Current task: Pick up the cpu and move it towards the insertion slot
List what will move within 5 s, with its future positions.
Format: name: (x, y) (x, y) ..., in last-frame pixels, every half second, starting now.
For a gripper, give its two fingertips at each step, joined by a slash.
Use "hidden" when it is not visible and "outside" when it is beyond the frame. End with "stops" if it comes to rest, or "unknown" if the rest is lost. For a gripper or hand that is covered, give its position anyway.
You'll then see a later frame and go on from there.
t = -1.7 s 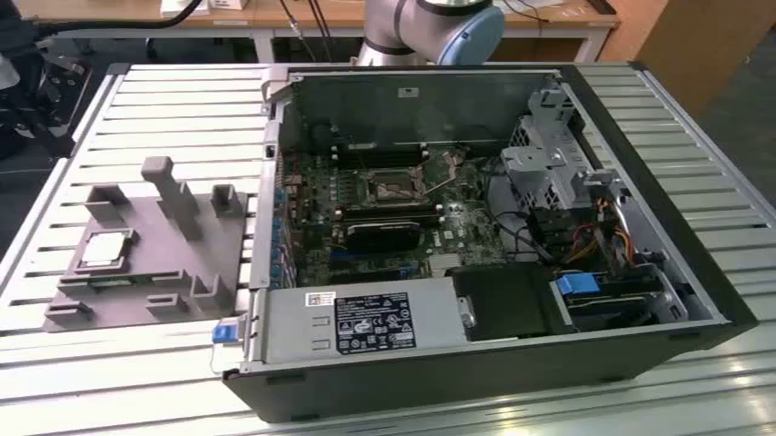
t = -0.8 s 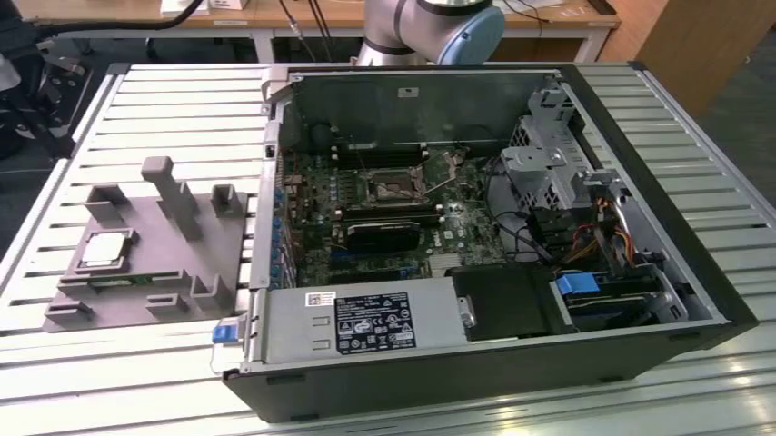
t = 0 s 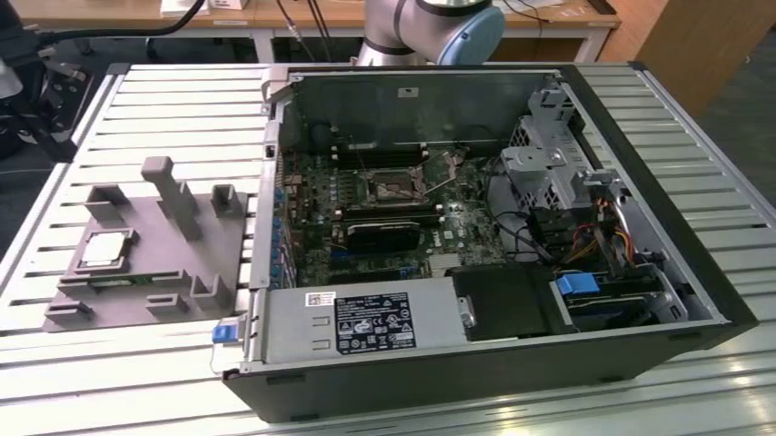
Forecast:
gripper: (68, 156)/(68, 156) (68, 159)/(68, 159) (68, 164)/(68, 164) (70, 167)/(70, 167) (72, 172)/(71, 172) (72, 178)/(72, 178) (71, 182)/(71, 182) (70, 187)/(69, 187) (69, 191)/(69, 191) (70, 195)/(70, 195) (72, 199)/(72, 199)

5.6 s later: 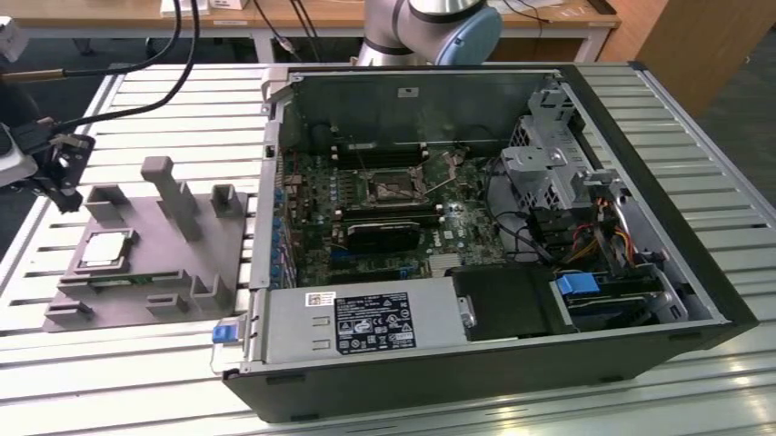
gripper: (76, 205)/(76, 206) (80, 210)/(80, 210) (85, 215)/(84, 215) (89, 220)/(88, 220) (92, 225)/(92, 225) (96, 230)/(96, 230) (100, 234)/(100, 234) (104, 238)/(104, 238) (104, 241)/(104, 241) stops

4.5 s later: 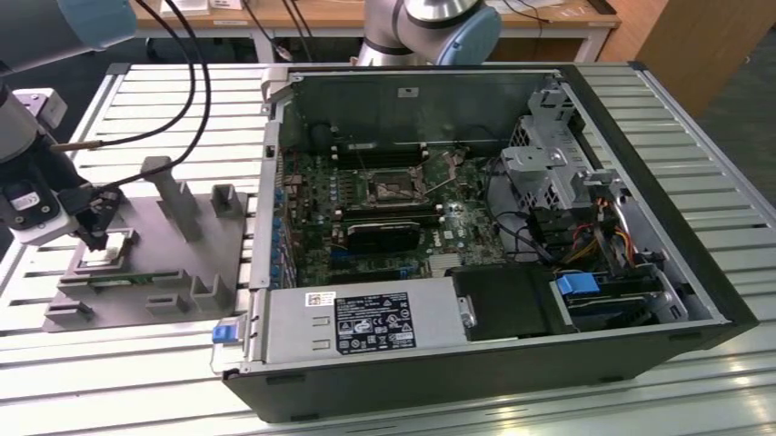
gripper: (103, 244)/(103, 244) (104, 247)/(104, 247) (104, 247)/(104, 247) (108, 247)/(100, 248) (116, 246)/(93, 248) (123, 244)/(83, 248) (126, 245)/(81, 249) (128, 247)/(83, 251) stops

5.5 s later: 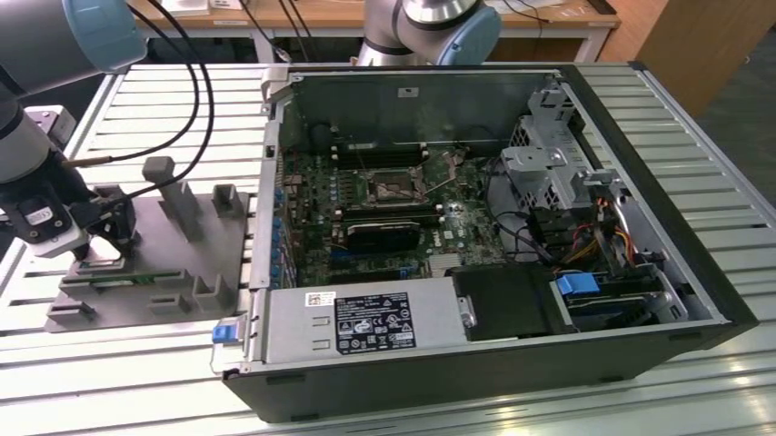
silver square CPU: (104, 248) (104, 247) (102, 245) (99, 242) (96, 238) (92, 234) (88, 229) (84, 225) (79, 221) (74, 216) (69, 211)
gripper: (127, 251)/(91, 255) (127, 251)/(91, 255) (125, 249)/(89, 252) (122, 245)/(85, 248) (118, 241)/(81, 245) (115, 238)/(78, 241) (112, 234)/(74, 237) (108, 229)/(70, 233) (105, 225)/(66, 229) (100, 220)/(60, 223) (95, 214)/(55, 217)

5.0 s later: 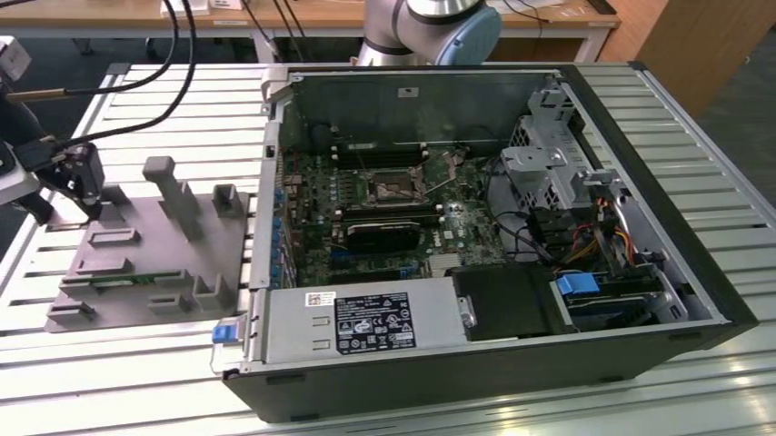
silver square CPU: (69, 211) (61, 202) (52, 193) (43, 184) (35, 175) (27, 165) (18, 154) (10, 142) (2, 131) stops
gripper: (95, 214)/(55, 217) (90, 207)/(48, 210) (83, 199)/(40, 202) (75, 189)/(31, 193) (66, 179)/(21, 182) (57, 167)/(9, 171) (46, 155)/outside (36, 142)/outside (28, 132)/outside stops

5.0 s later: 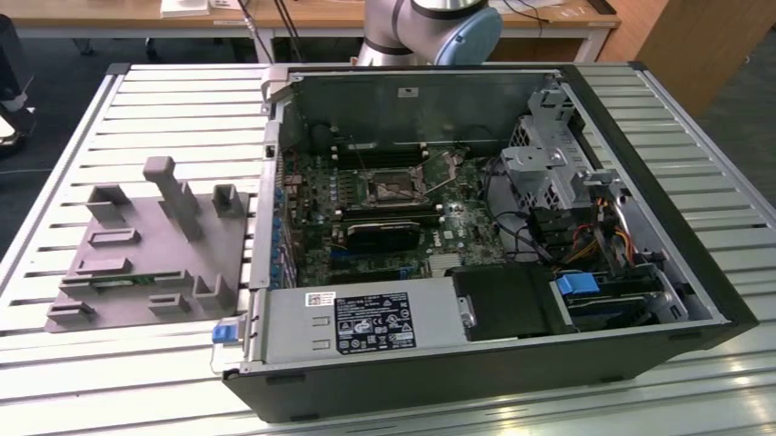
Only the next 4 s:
silver square CPU: (0, 125) (8, 125) (20, 125) (37, 124) (54, 124) (75, 123) (101, 123) (125, 122) (143, 121)
gripper: (27, 128)/outside (38, 128)/outside (54, 127)/(2, 131) (70, 127)/(19, 130) (89, 126)/(38, 130) (110, 126)/(59, 129) (131, 125)/(81, 128) (153, 124)/(103, 128) (175, 124)/(126, 127)

